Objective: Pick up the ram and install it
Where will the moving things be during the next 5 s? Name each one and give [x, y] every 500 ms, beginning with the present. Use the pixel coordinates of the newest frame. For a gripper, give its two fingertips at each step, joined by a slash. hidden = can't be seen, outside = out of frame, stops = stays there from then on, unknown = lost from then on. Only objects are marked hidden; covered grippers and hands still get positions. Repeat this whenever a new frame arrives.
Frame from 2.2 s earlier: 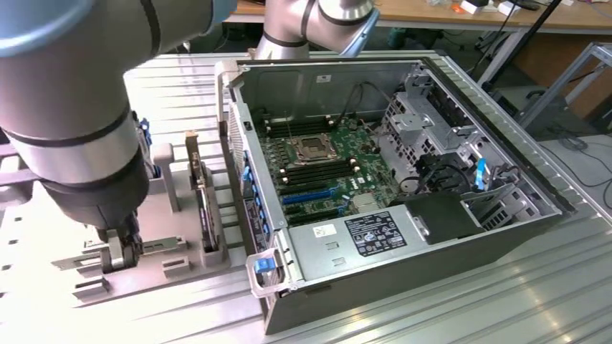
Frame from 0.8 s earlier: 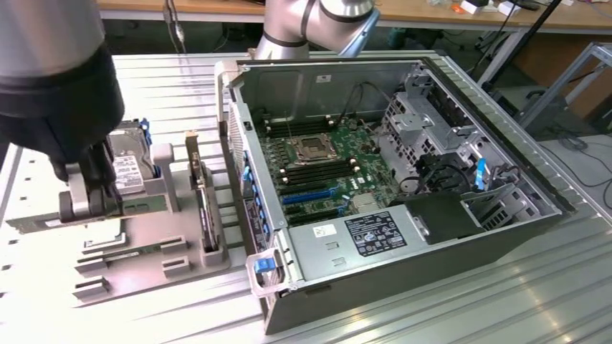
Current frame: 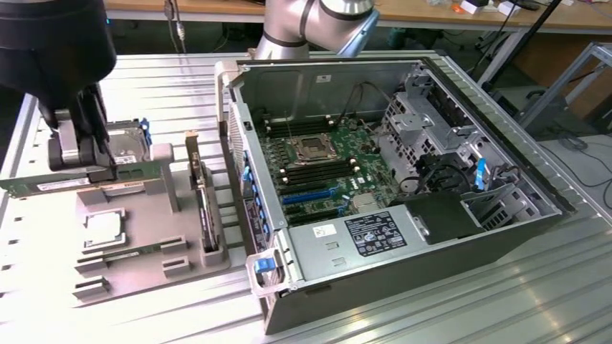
green RAM stick: [79, 179] [118, 173] [156, 168] [194, 163] [228, 158] [261, 154] [294, 150] [327, 145] [357, 141] [365, 131] [361, 117]
black robot gripper: [87, 176]/[90, 168] [130, 170]/[132, 163] [173, 164]/[174, 158] [216, 159]/[215, 153] [250, 155]/[249, 149] [283, 151]/[281, 146] [315, 147]/[313, 142] [347, 143]/[345, 139] [375, 139]/[374, 134] [383, 129]/[381, 125] [379, 115]/[377, 111]

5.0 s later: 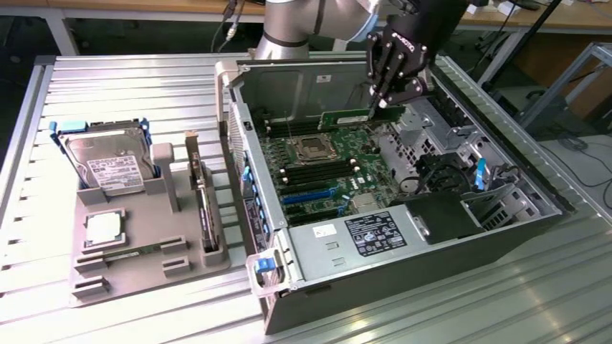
green RAM stick: [361, 117] [357, 109] [353, 102] [350, 104] [348, 109] [346, 114] [344, 119] [343, 126] [341, 133] [338, 140] [336, 145]
black robot gripper: [379, 115]/[377, 111] [374, 107]/[372, 103] [369, 100]/[367, 96] [367, 102]/[365, 98] [364, 107]/[363, 103] [362, 112]/[361, 108] [359, 118]/[357, 114] [357, 125]/[356, 121] [355, 132]/[354, 128] [352, 138]/[351, 134] [350, 144]/[348, 140]

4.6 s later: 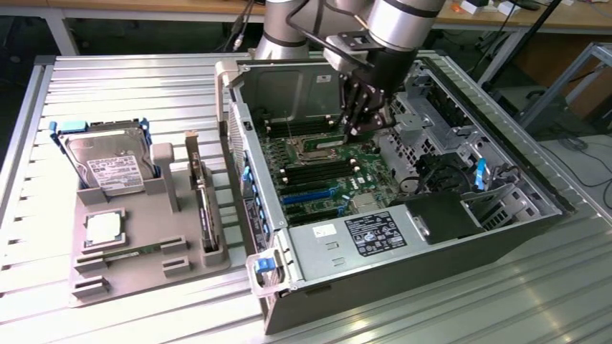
green RAM stick: [338, 141] [335, 146] [333, 151] [331, 156] [328, 161] [325, 166] stops
black robot gripper: [352, 140]/[350, 136] [350, 145]/[348, 141] [347, 150]/[346, 146] [345, 155]/[343, 151] [341, 160]/[339, 156] [338, 164]/[336, 160] stops

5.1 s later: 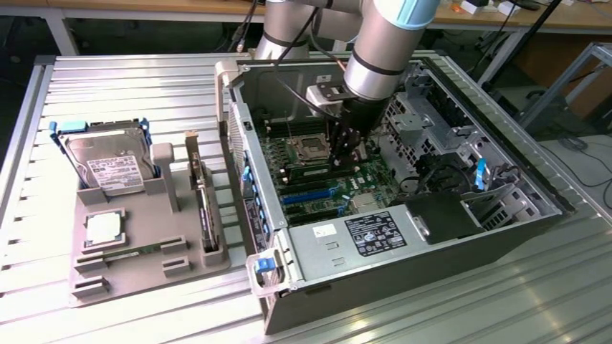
black robot gripper: [337, 168]/[335, 164] [336, 169]/[334, 165] [336, 169]/[334, 165] [336, 170]/[333, 165] [337, 172]/[333, 162] [340, 162]/[336, 153] [343, 154]/[339, 146] [344, 149]/[340, 142] [345, 144]/[342, 138] [346, 140]/[343, 135] [353, 138]/[350, 134]

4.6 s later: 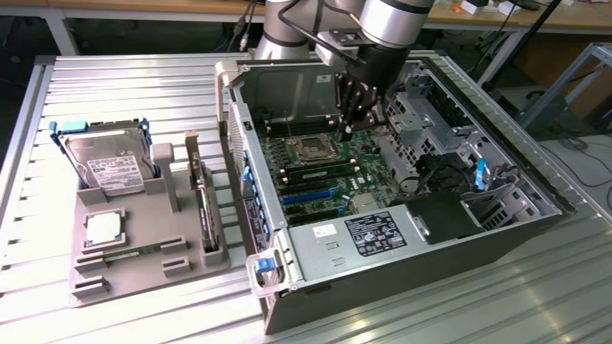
black robot gripper: [346, 139]/[343, 134] [355, 138]/[352, 133] [363, 137]/[361, 133] [371, 137]/[369, 133] stops

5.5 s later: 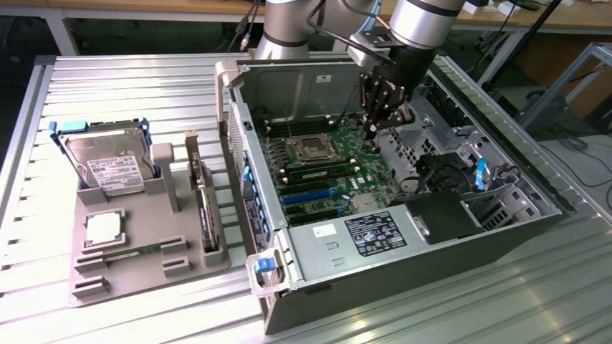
black robot gripper: [371, 138]/[369, 134] [369, 140]/[368, 136] [366, 146]/[365, 143] [363, 153]/[361, 149] [358, 158]/[356, 155] [355, 162]/[353, 158] [354, 165]/[352, 161] [332, 165]/[330, 161] [313, 166]/[312, 163] [300, 169]/[299, 165] [298, 173]/[297, 169]

